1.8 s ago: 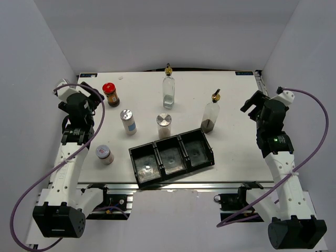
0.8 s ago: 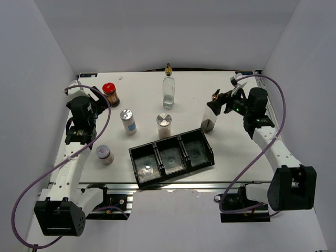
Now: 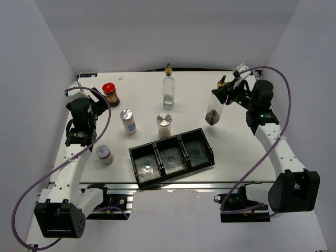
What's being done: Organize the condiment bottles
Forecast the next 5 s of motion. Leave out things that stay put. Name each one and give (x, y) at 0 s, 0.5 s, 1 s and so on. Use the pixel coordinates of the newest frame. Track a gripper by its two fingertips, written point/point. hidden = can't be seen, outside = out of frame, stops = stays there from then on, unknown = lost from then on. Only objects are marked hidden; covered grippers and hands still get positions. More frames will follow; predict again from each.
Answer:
glass bottle with dark contents and gold spout: (215, 104) (203, 118) (194, 130) (193, 134) stops
robot's right gripper: (212, 89)/(217, 86) (197, 103)/(200, 96) (186, 119)/(188, 113) (188, 120)/(192, 115) (185, 121)/(190, 116) (185, 119)/(199, 108) (185, 104)/(201, 93) (162, 79)/(177, 68) (157, 78)/(172, 72) (159, 73)/(172, 69) (163, 74)/(169, 72)

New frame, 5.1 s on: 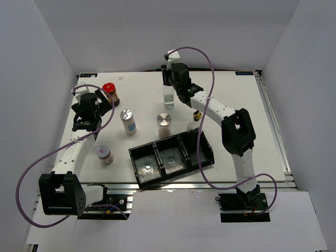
clear glass bottle with gold spout: (169, 89) (200, 66) (234, 103) (219, 125) (208, 136) (203, 142) (201, 145) stops
robot's left gripper: (90, 112)/(105, 102) (90, 111)/(105, 102) (102, 108)/(118, 100) (107, 107)/(123, 100) (105, 108)/(121, 100) (104, 108)/(120, 101) (107, 108)/(123, 101) (108, 108)/(124, 101) (106, 108)/(122, 101) (99, 94)/(115, 86) (104, 93)/(119, 87)
robot's right gripper: (164, 74)/(170, 72) (198, 51)/(205, 49) (239, 76)/(248, 77) (222, 108)/(229, 107) (207, 116)/(213, 113) (198, 126)/(202, 122) (196, 133)/(200, 128) (194, 134)/(205, 121) (202, 117)/(217, 106) (228, 75)/(247, 75) (236, 87)/(253, 90)

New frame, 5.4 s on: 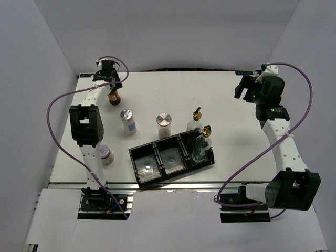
red-lidded sauce jar: (112, 93) (117, 94) (153, 111) (176, 139) (174, 148) (169, 146) stops
robot's left gripper: (105, 91)/(117, 87) (109, 88)/(122, 84) (142, 86)/(158, 86) (171, 128)/(185, 134) (167, 133)/(181, 140) (162, 133)/(176, 138) (161, 135)/(175, 139) (160, 135)/(177, 139) (149, 127)/(168, 129) (115, 131)/(131, 124) (90, 157)/(104, 145)
robot's right gripper: (237, 88)/(254, 91) (236, 98)/(253, 101) (238, 102)/(254, 106) (236, 103)/(252, 107) (237, 103)/(253, 107) (237, 103)/(253, 107) (236, 103)/(252, 107) (236, 104)/(252, 108) stops

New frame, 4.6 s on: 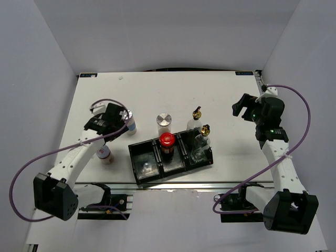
short jar with white lid: (104, 155) (104, 155) (104, 158) (133, 124) (163, 137) (174, 151) (173, 156) (172, 158) stops
robot's left gripper: (105, 140)/(120, 130) (92, 158)/(105, 145) (97, 160)/(107, 151) (125, 125)/(139, 121) (160, 133)/(174, 137) (163, 149)/(176, 156) (167, 150)/(180, 156) (165, 150)/(181, 158) (161, 133)/(180, 140) (149, 111)/(168, 111) (155, 113)/(172, 115)
robot's right gripper: (234, 105)/(249, 109) (235, 106)/(250, 109) (234, 107)/(249, 111) (240, 108)/(256, 114) stops

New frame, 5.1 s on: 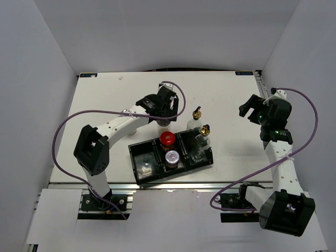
silver-lidded shaker with beige powder: (164, 127) (163, 126) (159, 122) (143, 119) (140, 141) (141, 147) (140, 147) stops
robot's left gripper: (156, 114)/(172, 117) (158, 118)/(171, 120) (155, 108)/(170, 110) (133, 110)/(149, 108) (132, 131)/(148, 130) (133, 138)/(148, 137) (132, 139)/(147, 137) (130, 140)/(147, 138) (125, 128)/(144, 124) (118, 121)/(135, 114) (123, 121)/(134, 117)
robot's right gripper: (241, 107)/(256, 112) (241, 106)/(257, 112) (242, 106)/(257, 111) (240, 106)/(256, 111) (239, 106)/(255, 111) (239, 106)/(255, 111) (239, 106)/(254, 111) (236, 105)/(251, 108) stops

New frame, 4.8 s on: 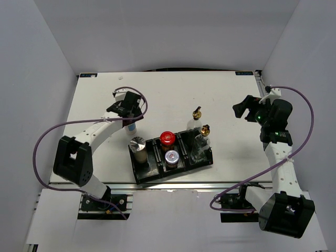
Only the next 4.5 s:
silver-lidded shaker with blue label: (130, 122) (131, 117) (151, 99) (159, 134) (157, 154) (149, 157) (146, 161) (144, 164) stops
robot's left gripper: (120, 123)/(136, 117) (123, 116)/(135, 112) (143, 99)/(156, 97) (152, 129)/(166, 130) (149, 149)/(162, 151) (140, 150)/(153, 152) (139, 154)/(153, 156) (137, 158)/(152, 161) (142, 145)/(161, 146) (131, 100)/(149, 95)

